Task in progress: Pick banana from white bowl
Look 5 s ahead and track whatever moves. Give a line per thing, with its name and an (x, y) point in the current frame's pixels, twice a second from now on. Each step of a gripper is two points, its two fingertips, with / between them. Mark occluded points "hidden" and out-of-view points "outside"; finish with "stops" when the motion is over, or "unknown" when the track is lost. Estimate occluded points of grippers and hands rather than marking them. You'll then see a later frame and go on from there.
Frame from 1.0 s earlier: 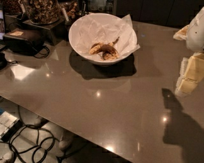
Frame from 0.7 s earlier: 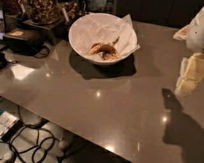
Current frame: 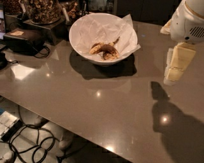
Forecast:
robot gripper: (169, 84)/(167, 76) (159, 77)/(157, 69) (149, 69)/(147, 62) (142, 62)/(141, 55) (140, 60)/(139, 53) (130, 49)/(129, 44) (120, 41)/(119, 36) (115, 43)/(115, 37) (110, 44)/(110, 38) (108, 47)/(108, 41) (107, 50)/(107, 43)

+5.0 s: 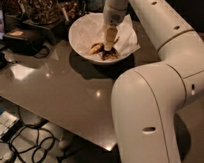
robot gripper: (107, 50)/(107, 43) (107, 52)/(107, 44) (106, 52)/(106, 45) (106, 54)/(106, 46) (105, 55)/(106, 47) (105, 55)/(106, 47) (106, 53)/(106, 48) (106, 51)/(106, 46) (106, 49)/(106, 44) (106, 50)/(106, 45) (104, 52)/(103, 47)

